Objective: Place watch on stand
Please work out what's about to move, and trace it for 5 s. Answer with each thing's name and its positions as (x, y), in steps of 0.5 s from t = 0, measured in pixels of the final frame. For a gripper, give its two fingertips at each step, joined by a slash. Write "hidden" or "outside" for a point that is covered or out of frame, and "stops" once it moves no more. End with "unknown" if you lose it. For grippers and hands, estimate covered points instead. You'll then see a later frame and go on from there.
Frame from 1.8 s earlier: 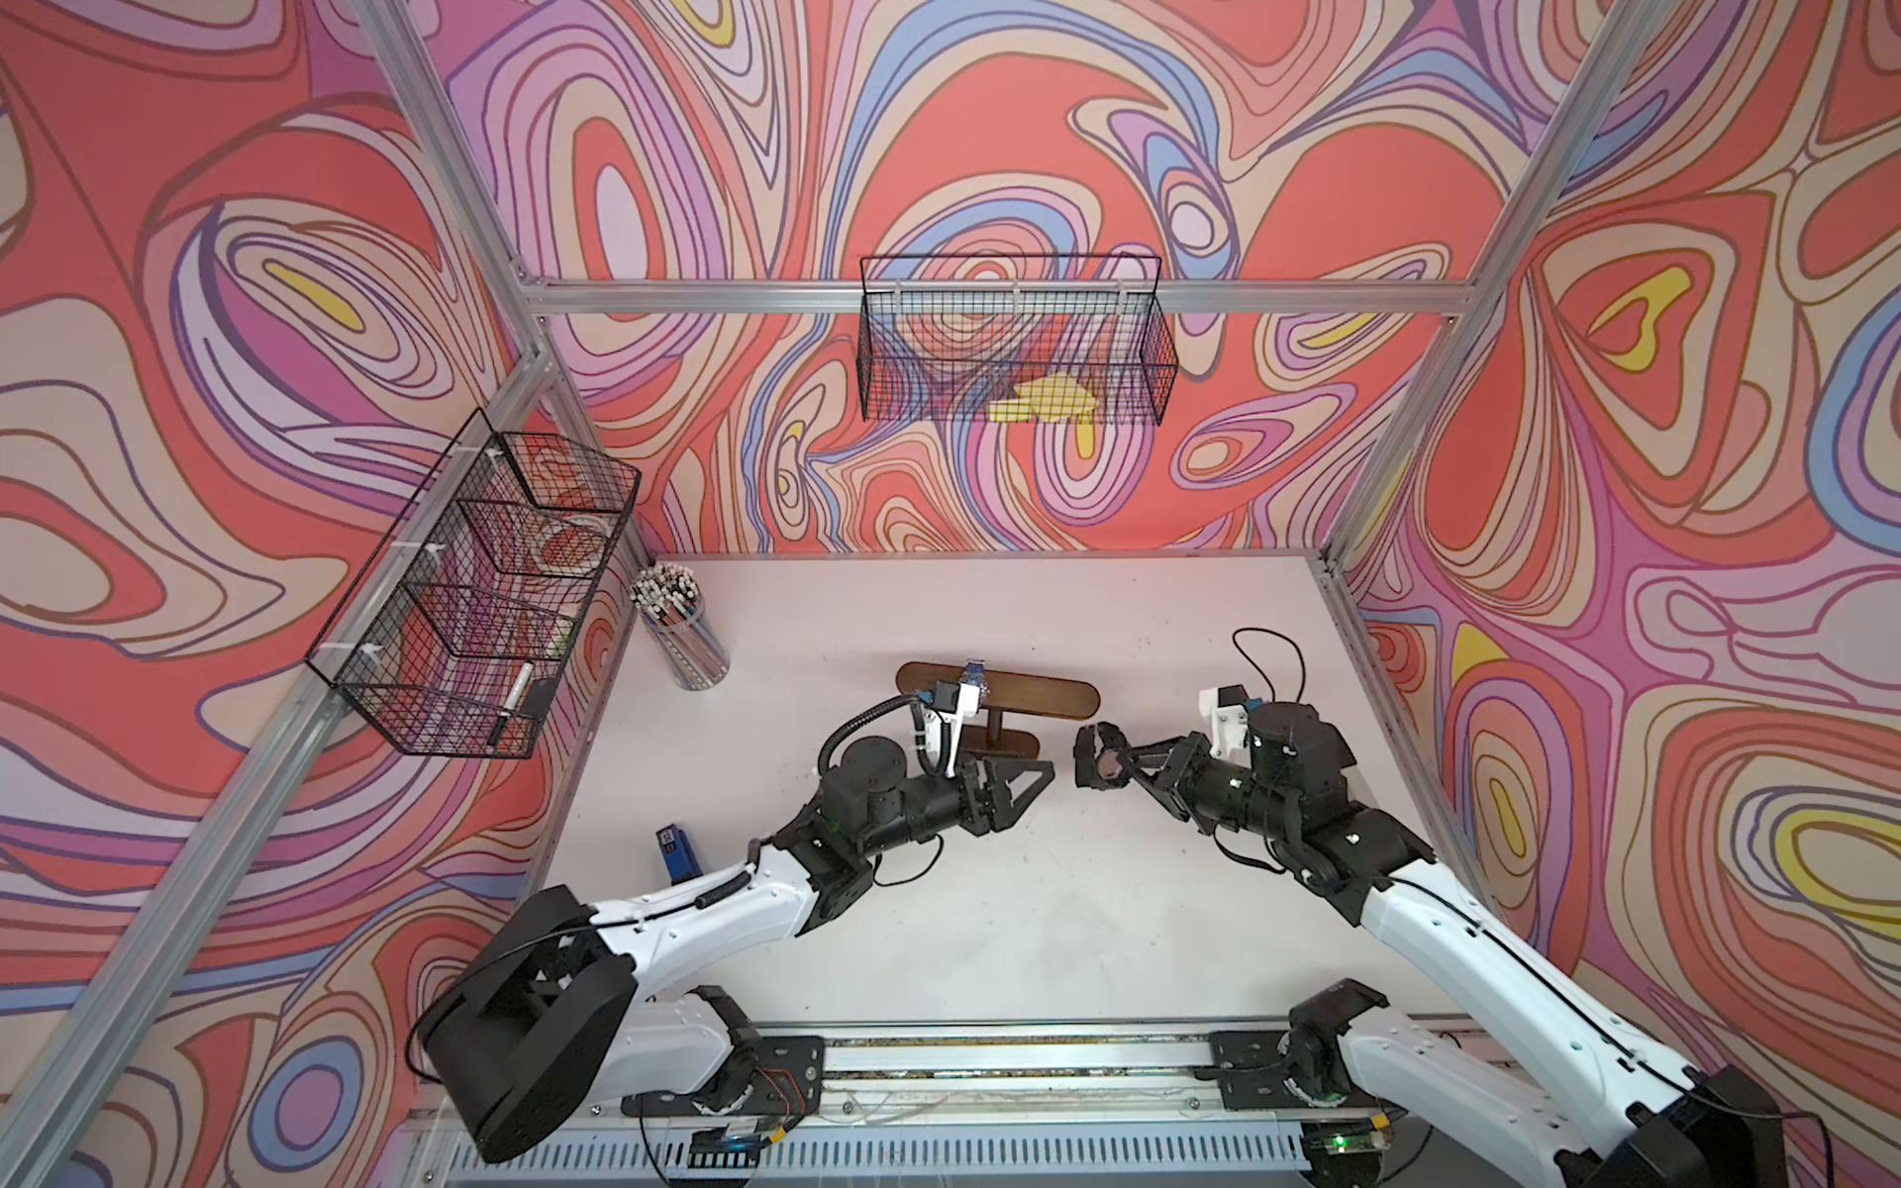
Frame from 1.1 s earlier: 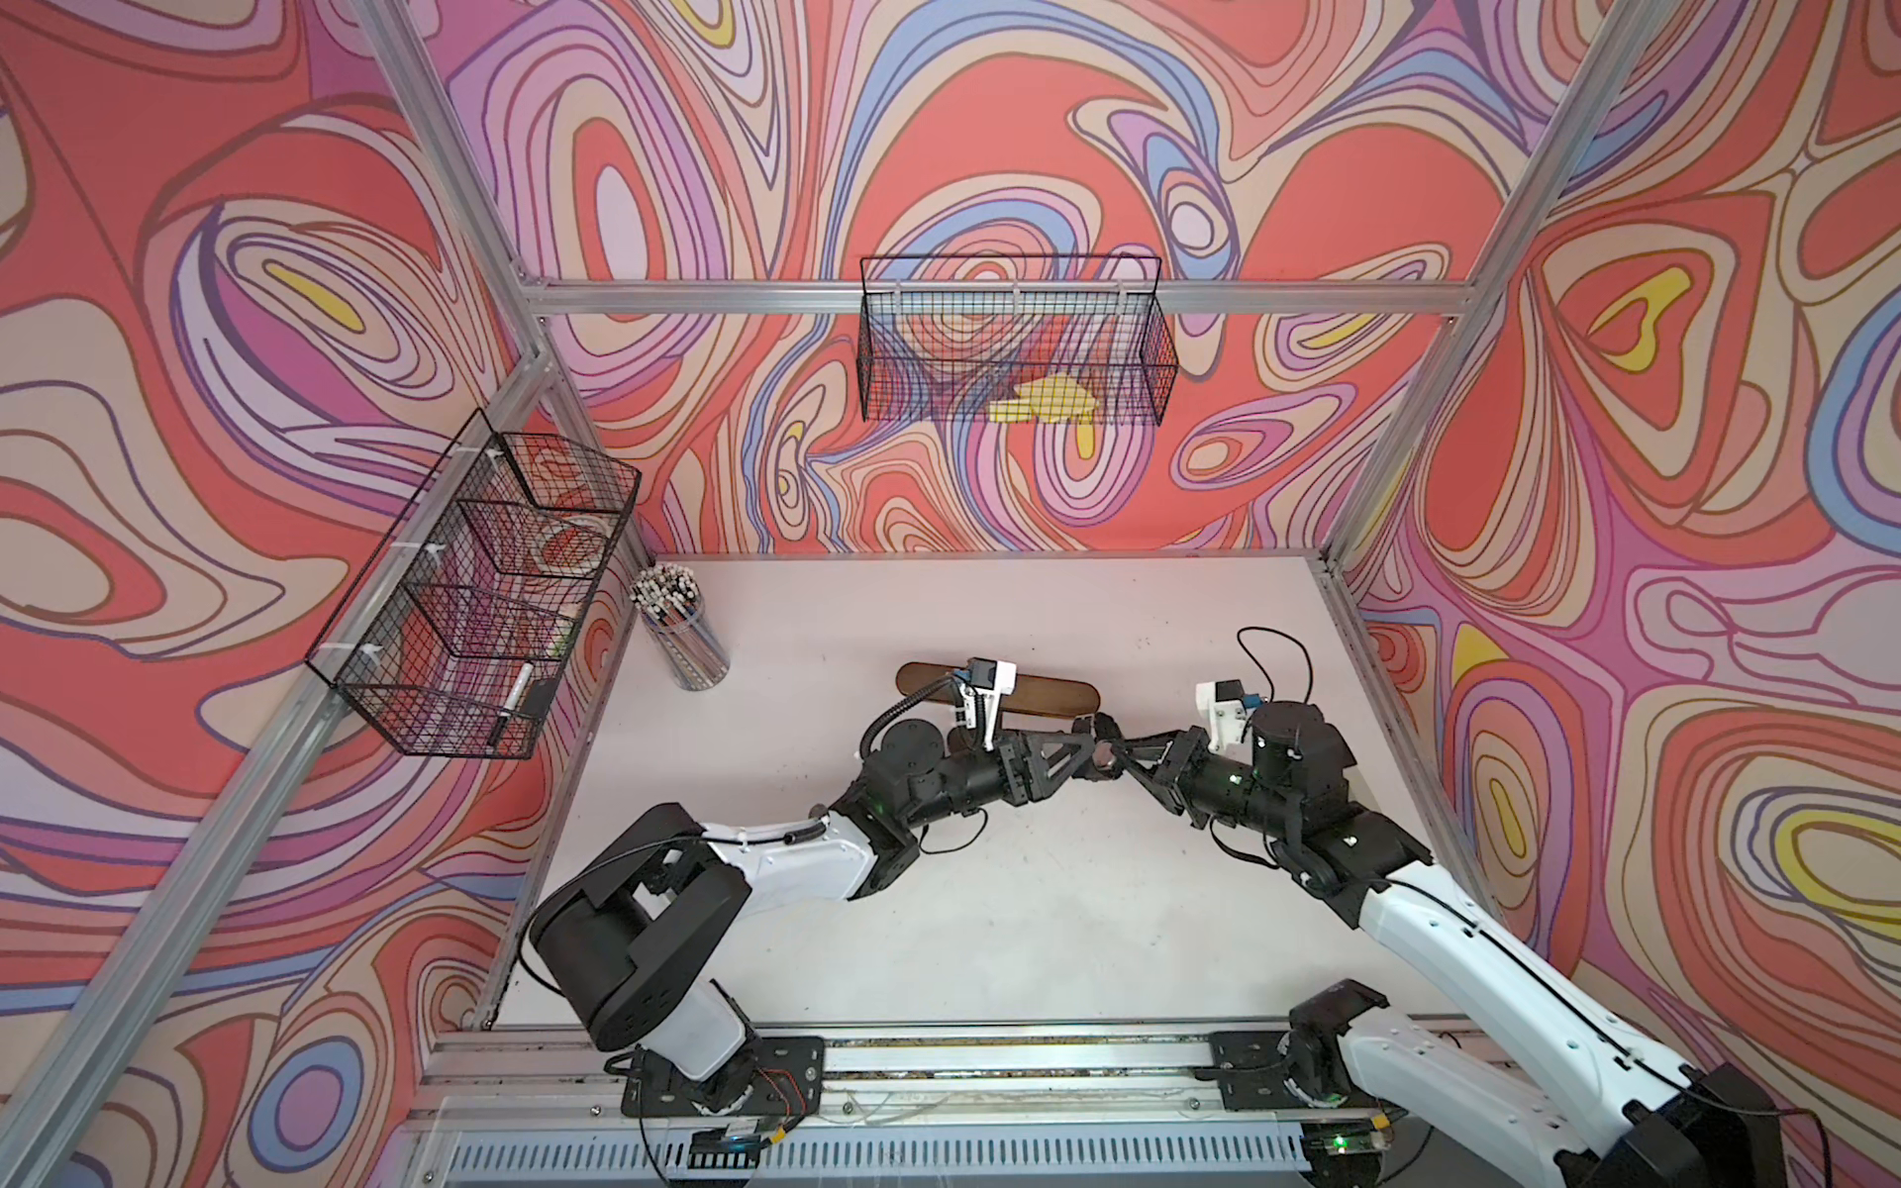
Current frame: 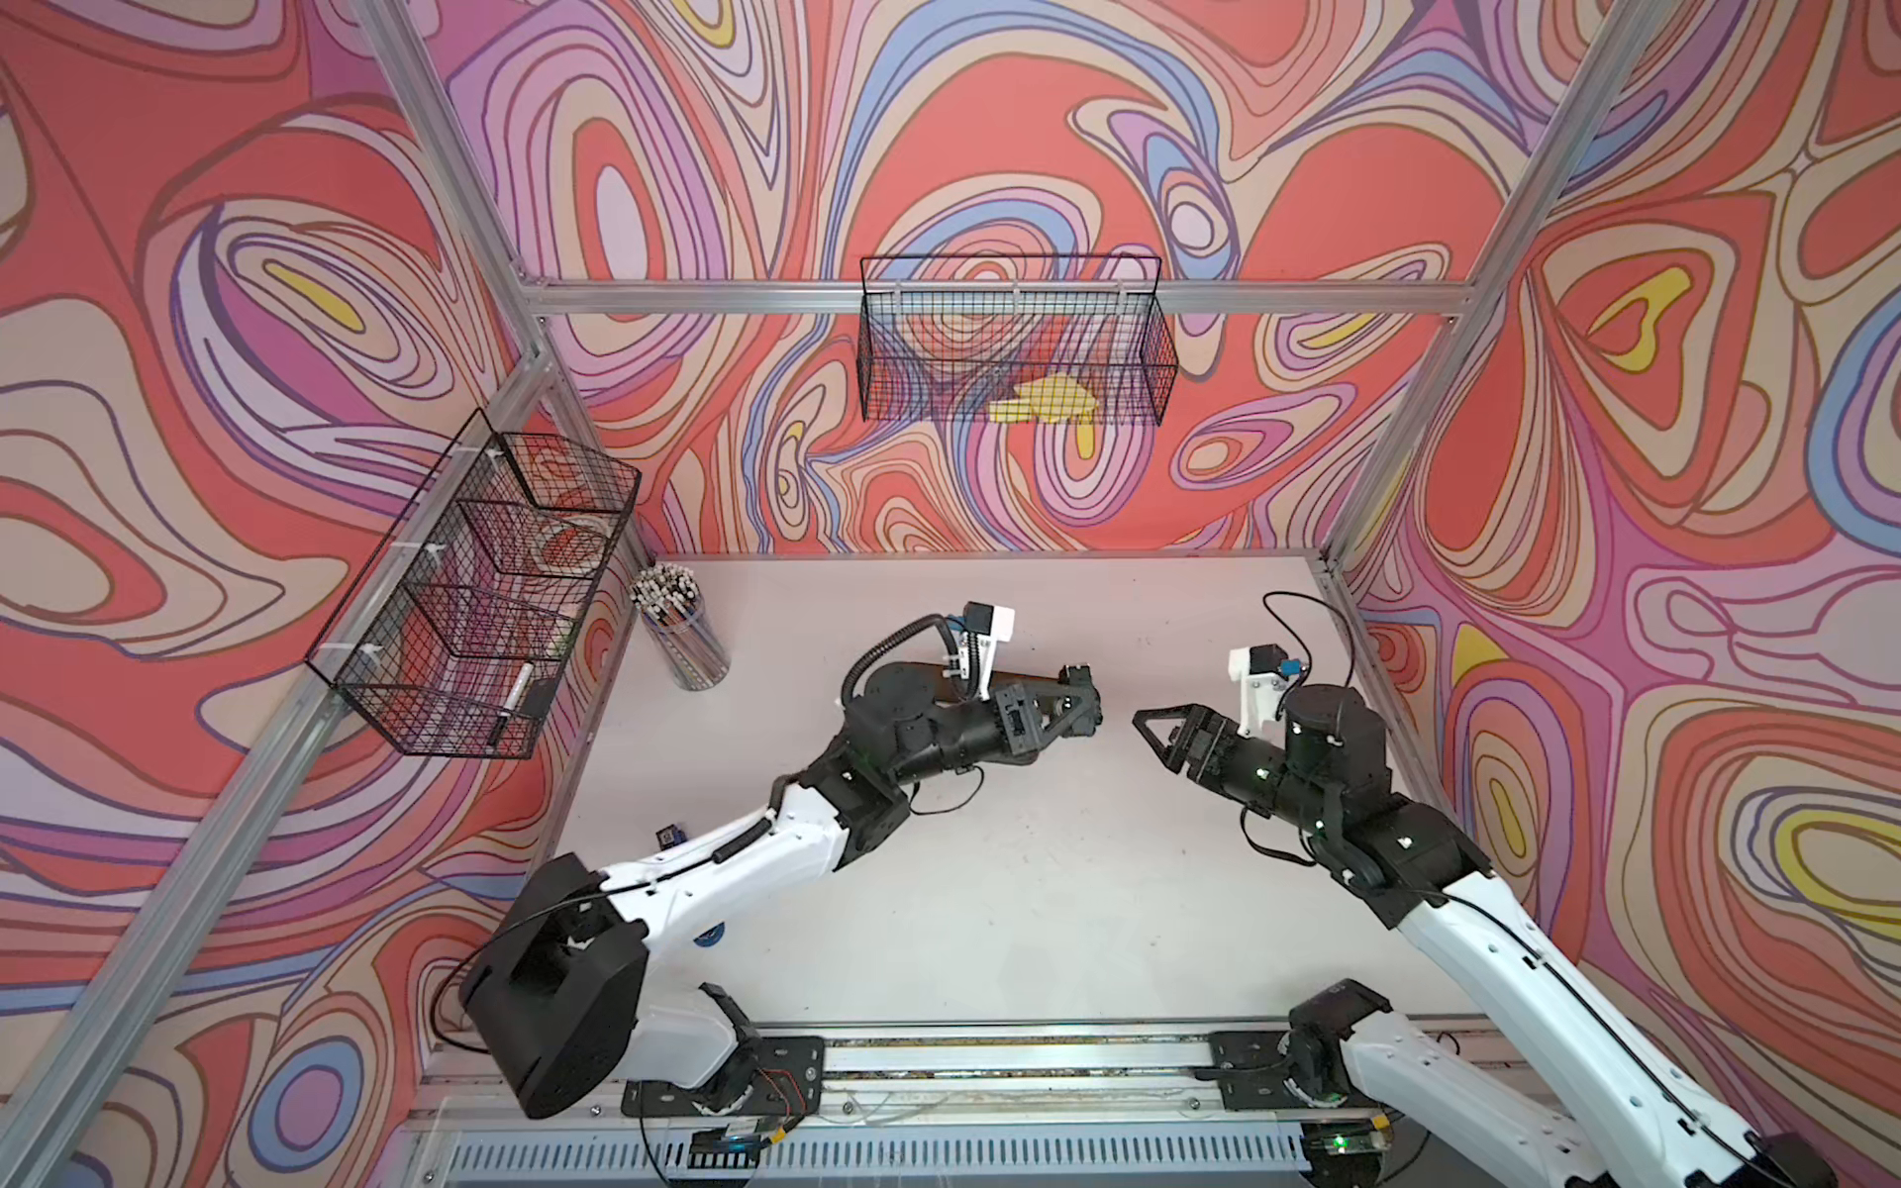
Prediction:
black wristwatch: (1075, 701) (1034, 689) (1037, 695) (1031, 695) (1025, 696) (1012, 693) (1008, 698) (1010, 723) (1007, 769) (1013, 783) (1011, 795)
robot's left gripper: (1089, 696)/(1091, 696) (1045, 677)/(1047, 673) (1052, 678)/(1053, 673) (1051, 678)/(1052, 673) (1046, 685)/(1047, 680) (1044, 681)/(1045, 663) (958, 636)/(970, 615) (915, 683)/(939, 704) (947, 713)/(964, 757) (966, 727)/(977, 778) (979, 718)/(988, 770)
robot's right gripper: (1137, 716)/(1170, 735) (1081, 753)/(1121, 719) (1050, 749)/(1091, 705) (1030, 749)/(1058, 711) (1017, 738)/(1029, 720) (1017, 737)/(1029, 720) (1055, 683)/(1067, 673) (1010, 730)/(1013, 726) (1015, 767)/(1015, 764) (1020, 783)/(1020, 780) (1020, 795)/(1019, 791)

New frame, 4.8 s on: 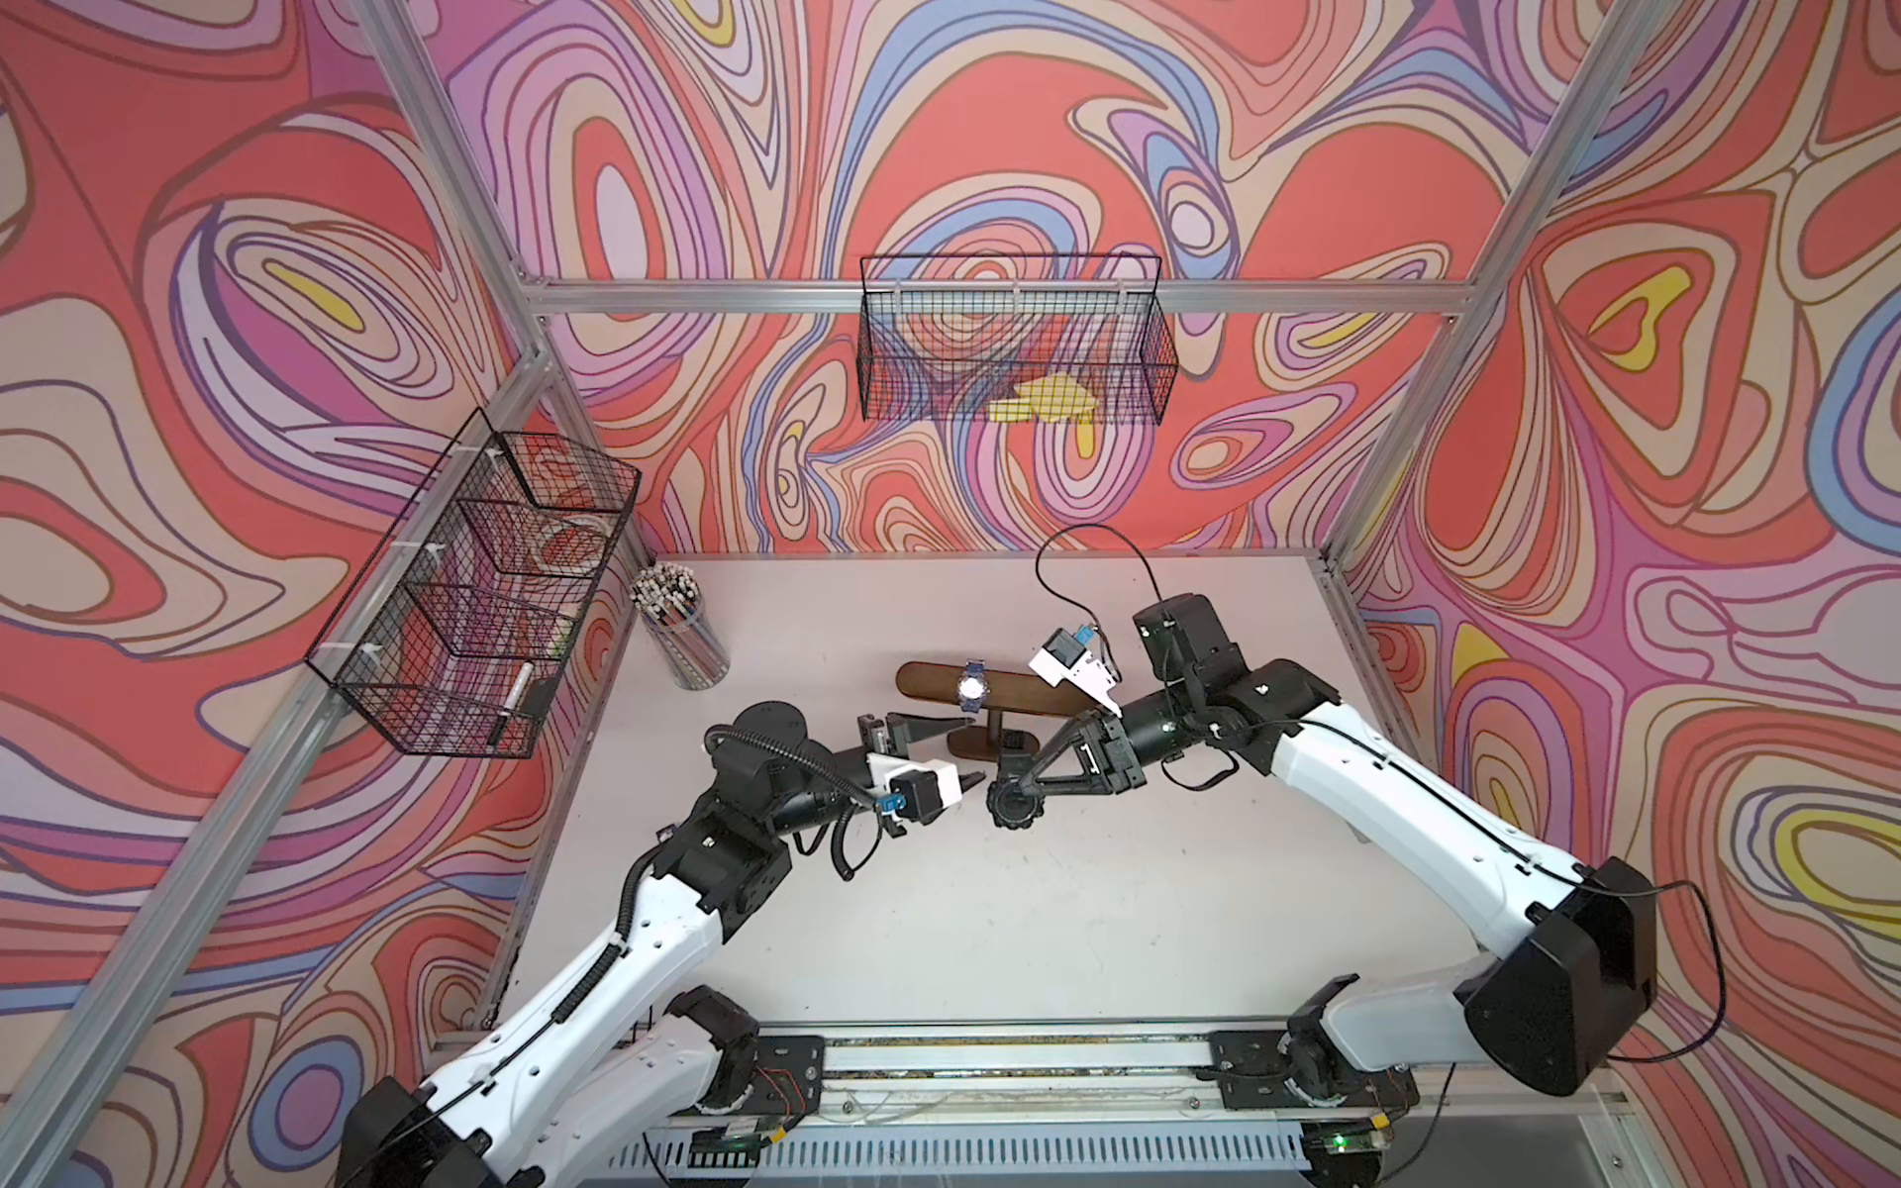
black wristwatch: (1016, 790) (1006, 802) (1001, 797) (996, 787) (991, 773) (987, 748) (983, 737) (983, 737) (984, 737) stops
robot's left gripper: (973, 723)/(983, 774) (989, 716)/(996, 766) (1008, 757)/(1008, 765) (1002, 755)/(1002, 761) (987, 732)/(988, 737) (978, 703)/(980, 707) stops
robot's right gripper: (1022, 787)/(1021, 783) (1013, 803)/(1011, 798) (1004, 801)/(1002, 796) (1001, 800)/(1001, 790) (1013, 766)/(1035, 742) (982, 738)/(1023, 707) (974, 739)/(1023, 705) (962, 739)/(1012, 702) (963, 738)/(1008, 706) stops

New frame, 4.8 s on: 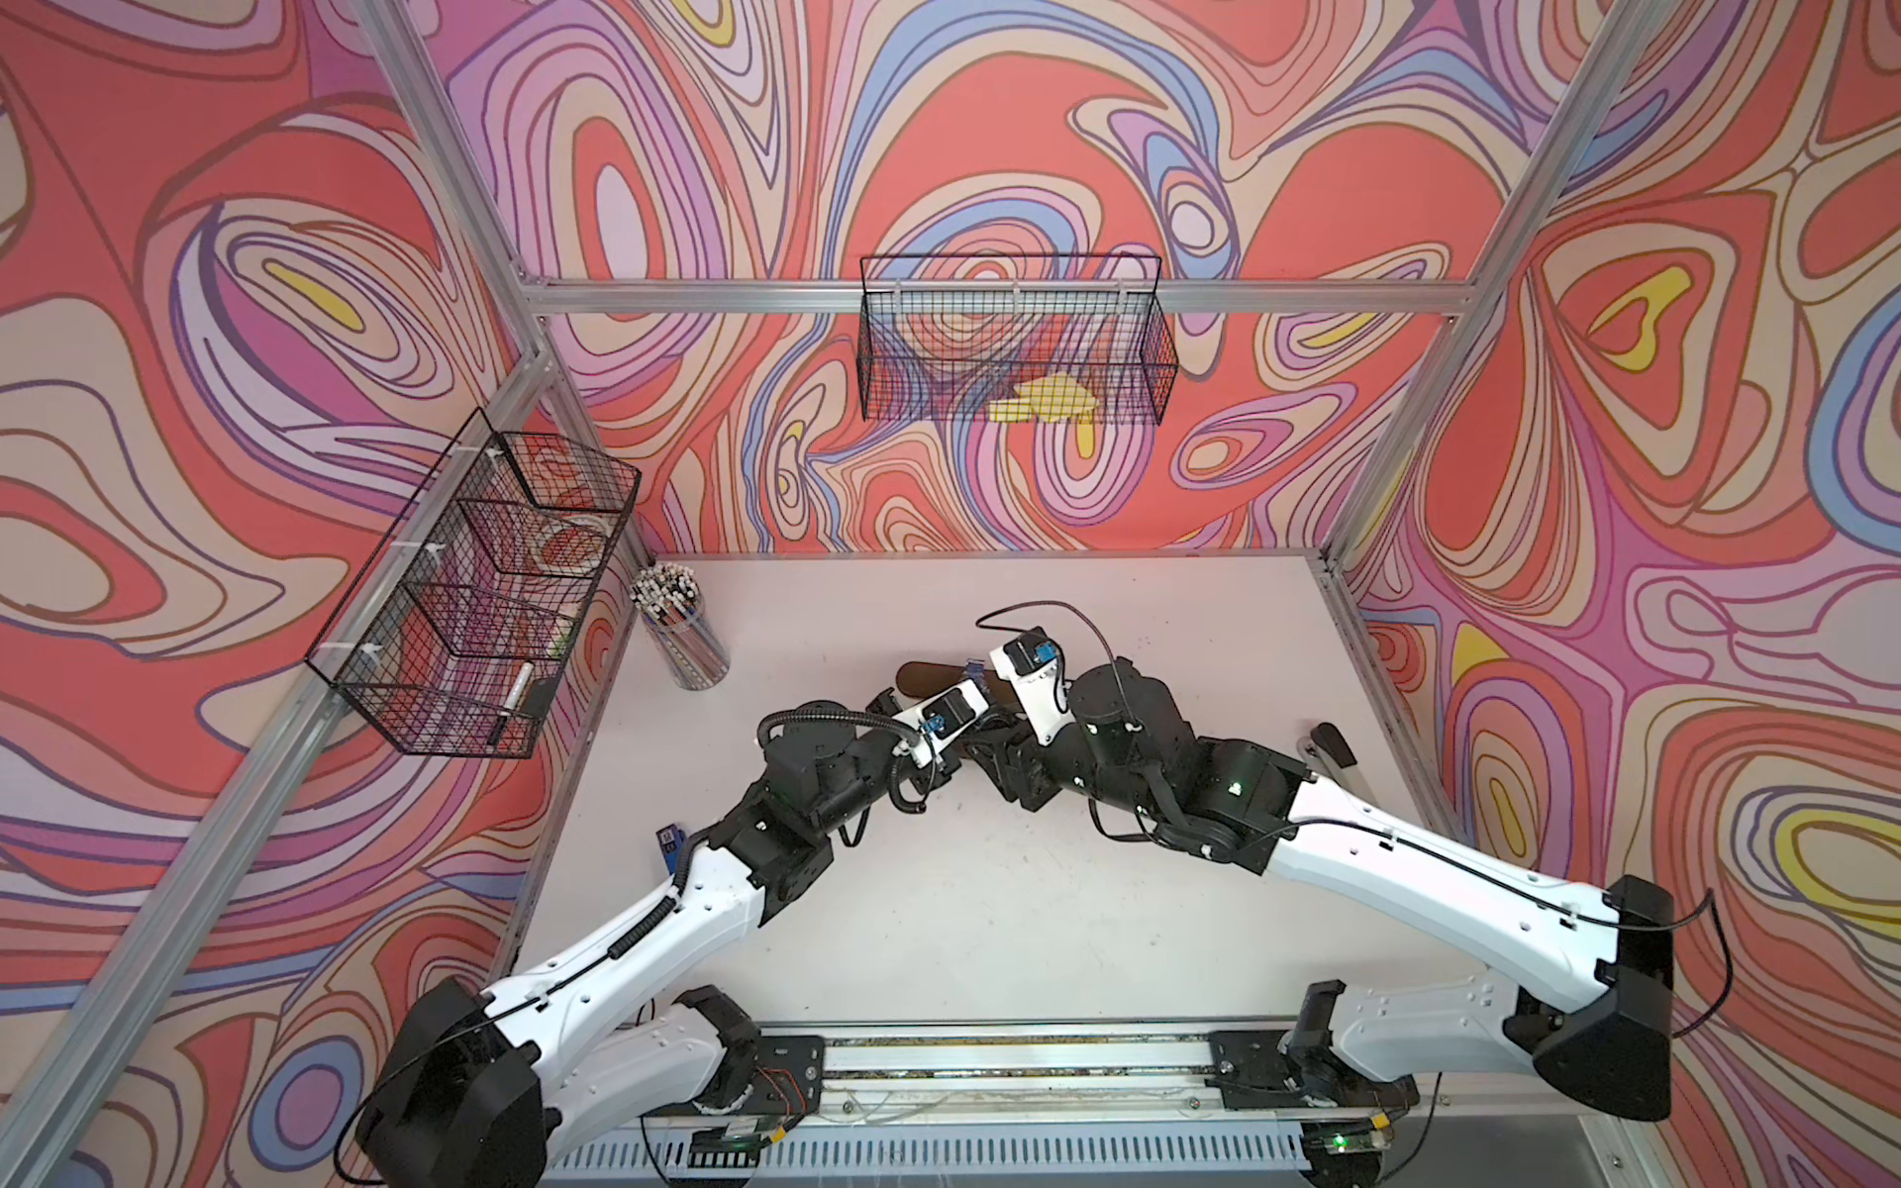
black wristwatch: (989, 737) (1016, 722) (1103, 659) (1120, 694) (1108, 700) (1095, 698) (1087, 698) (1080, 696) (1071, 691) stops
robot's left gripper: (979, 693)/(982, 697) (951, 665)/(981, 702) (876, 565)/(914, 580) (868, 673)/(897, 675) (874, 679)/(901, 680) (877, 682)/(905, 684) (874, 691)/(902, 693) (881, 679)/(908, 681) (894, 683)/(918, 685) (897, 686)/(920, 687) (885, 672)/(910, 674)
robot's right gripper: (966, 742)/(1001, 716) (984, 727)/(1025, 706) (1103, 637)/(1148, 639) (1113, 706)/(1157, 708) (1090, 696)/(1132, 700) (1078, 698)/(1118, 702) (1070, 699)/(1110, 703) (1064, 696)/(1104, 699) (1057, 691)/(1096, 694) (1051, 688)/(1090, 690) (1045, 684)/(1083, 686)

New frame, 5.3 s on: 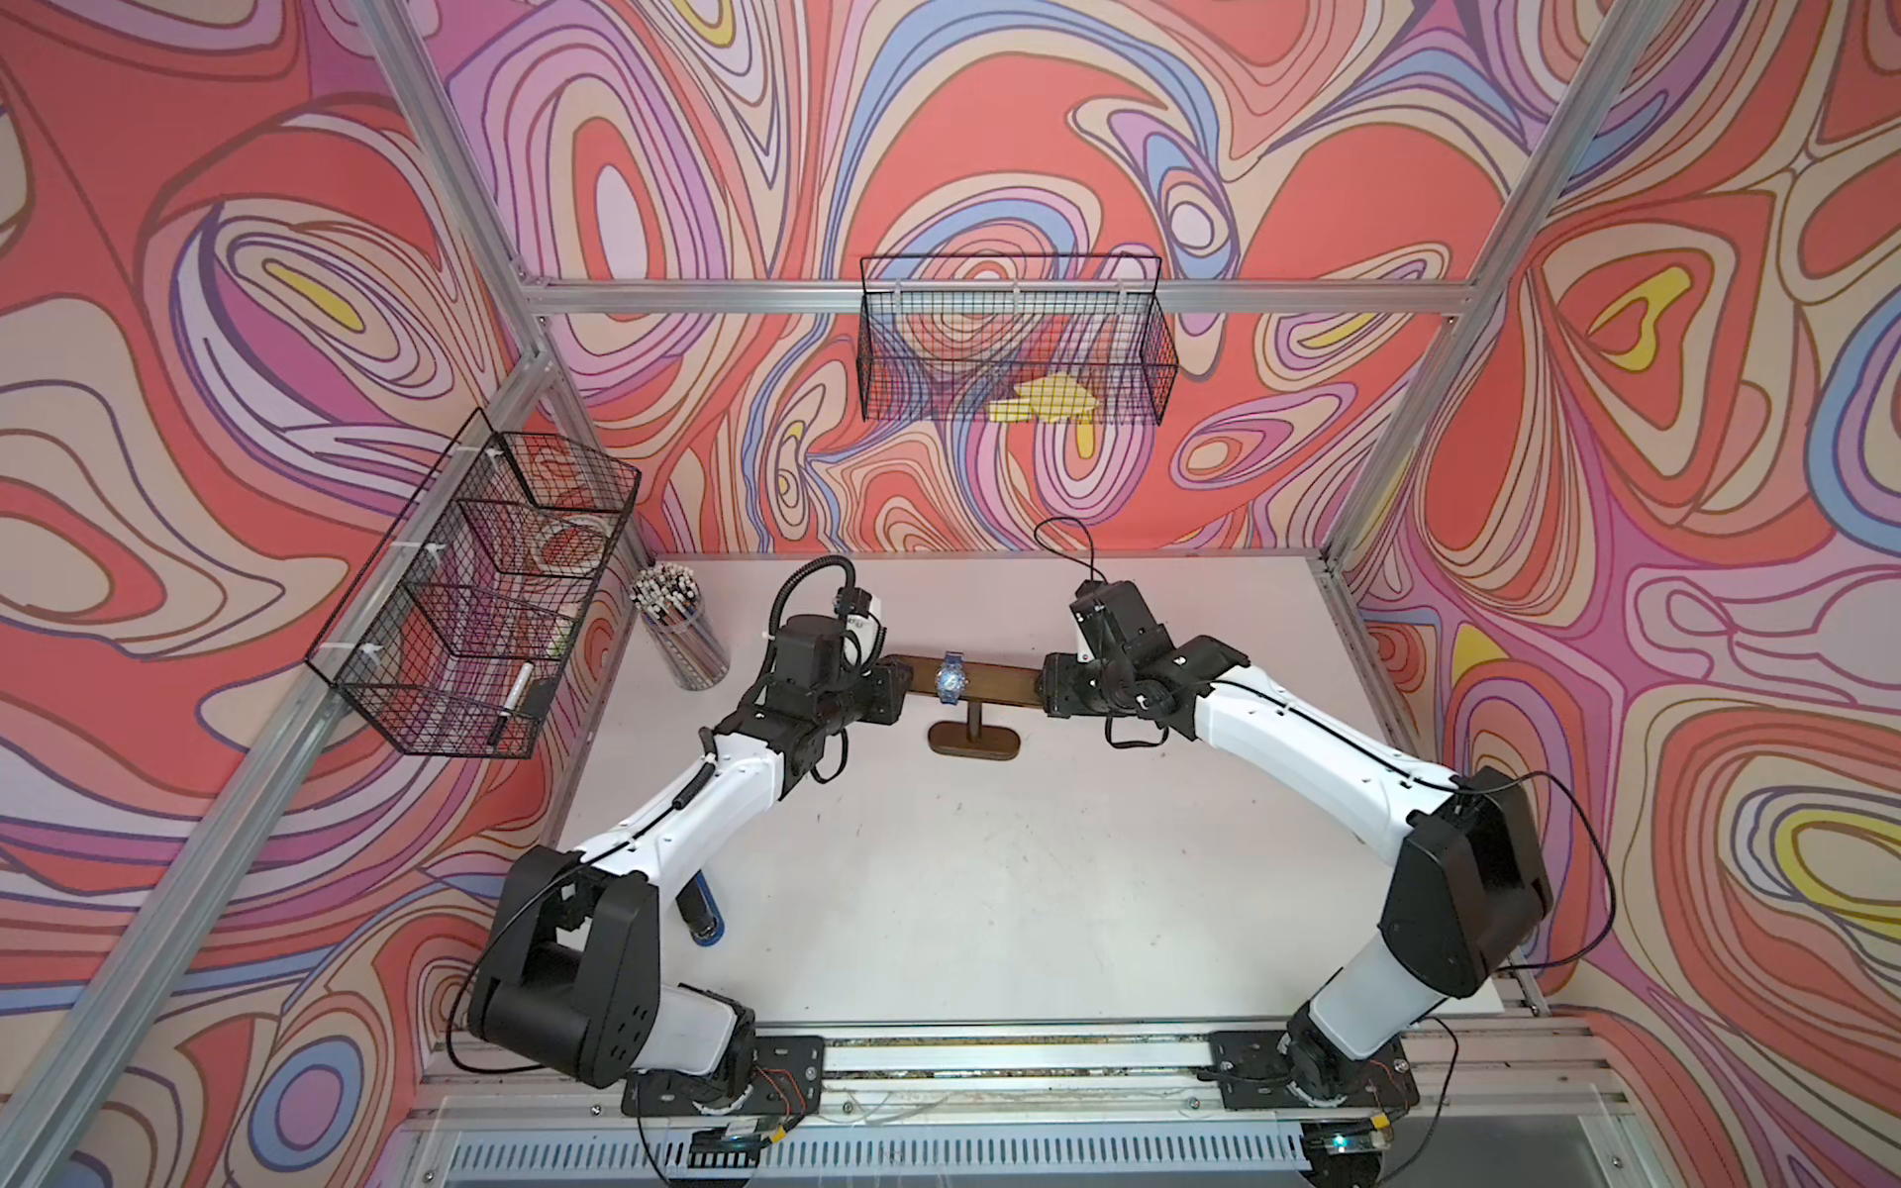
black wristwatch: (1058, 686) (1048, 683) (1039, 681) (1018, 683) stops
robot's left gripper: (885, 669)/(912, 672) (879, 661)/(906, 664) (876, 674)/(904, 676) (882, 677)/(907, 678) (881, 680)/(906, 681) (881, 681)/(906, 682) (882, 681)/(907, 683) (880, 680)/(908, 682) (788, 667)/(865, 671) (714, 784)/(793, 775) (724, 750)/(800, 747)
robot's right gripper: (1039, 685)/(1077, 687) (1036, 677)/(1074, 679) (1020, 683)/(1058, 683) (997, 684)/(1035, 683) (995, 685)/(1033, 684) (994, 688)/(1032, 686) (992, 691)/(1039, 686) (995, 670)/(1060, 661) (1108, 653)/(1189, 654) (1177, 712)/(1255, 713) (1192, 723)/(1266, 725)

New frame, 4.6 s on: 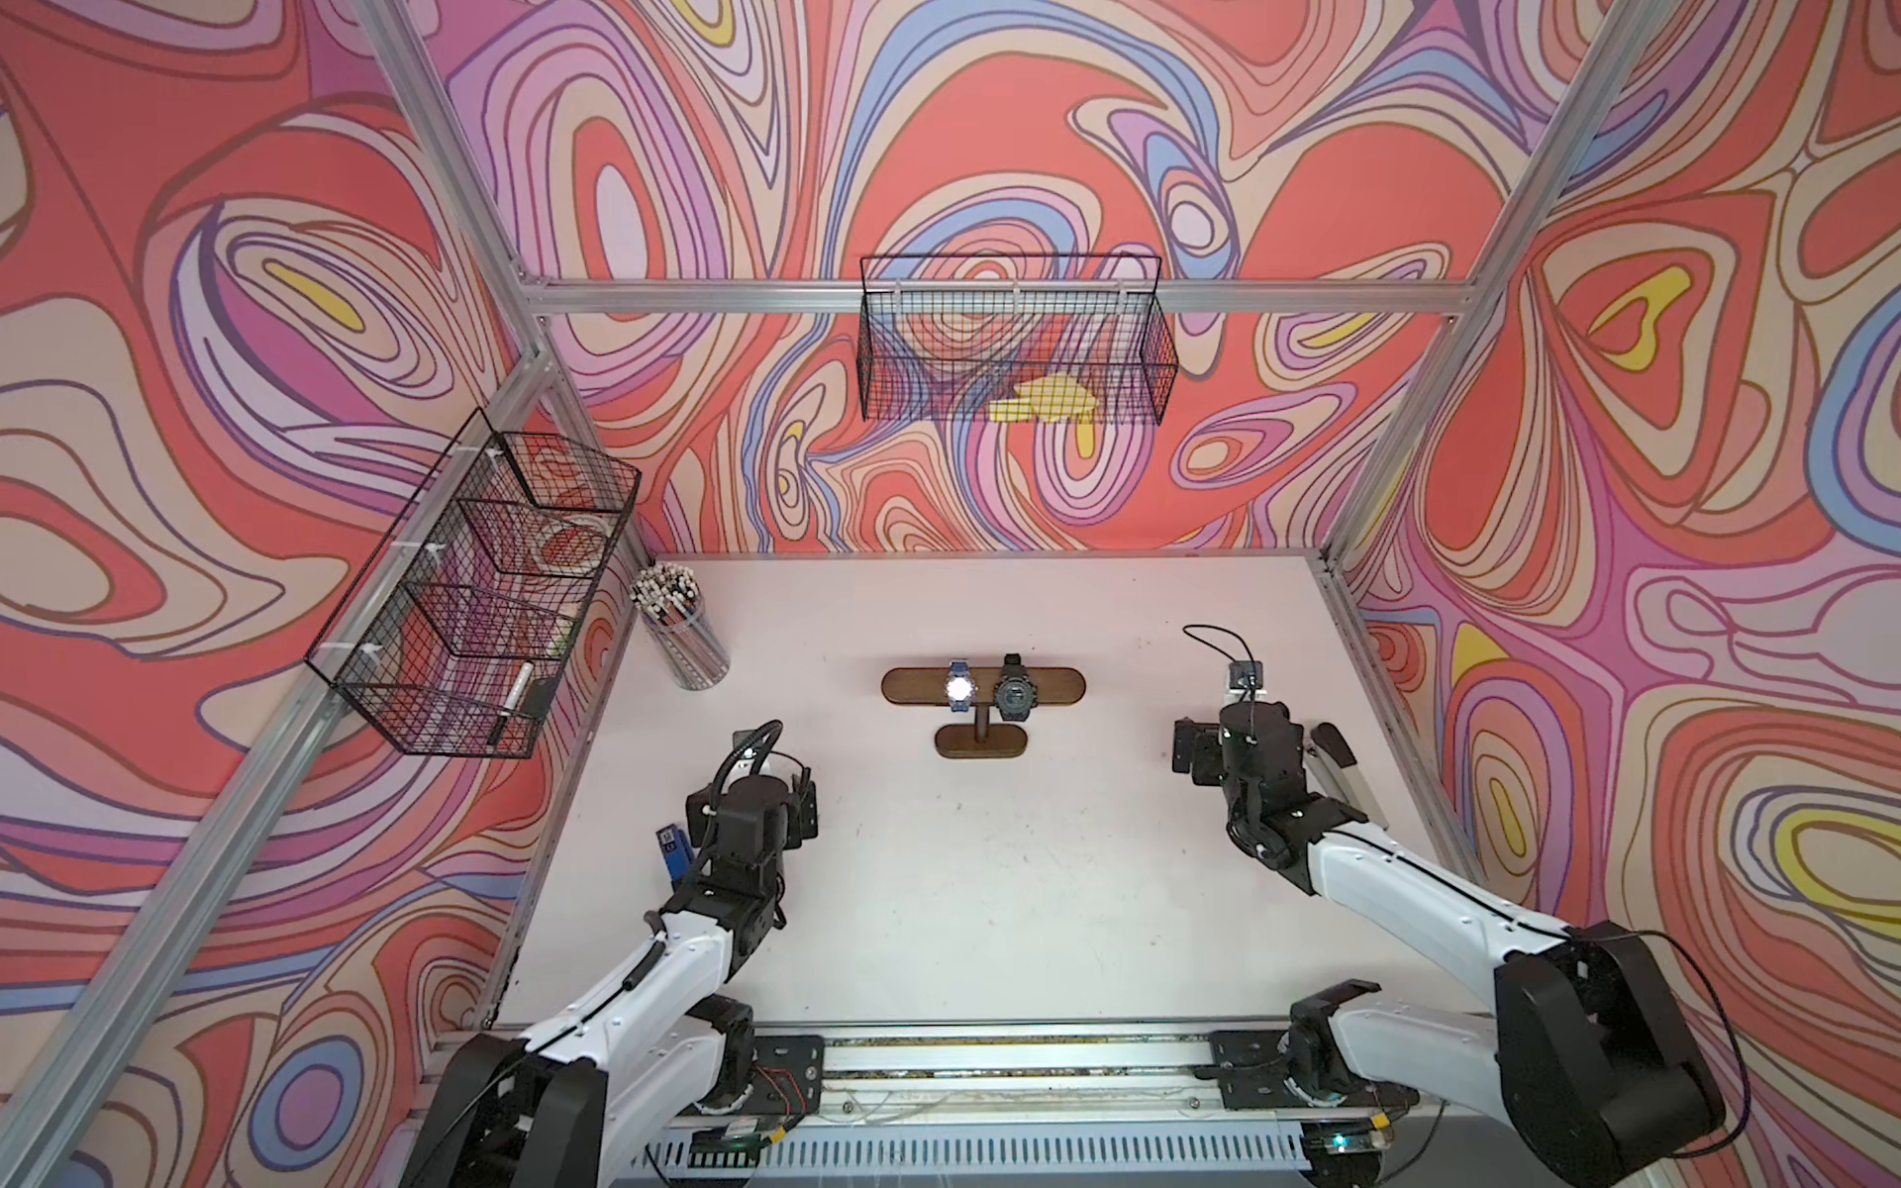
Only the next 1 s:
robot's left gripper: (712, 786)/(790, 778) (731, 741)/(806, 741) (734, 727)/(807, 727)
robot's right gripper: (1187, 723)/(1265, 726) (1184, 717)/(1257, 716) (1196, 677)/(1265, 679)

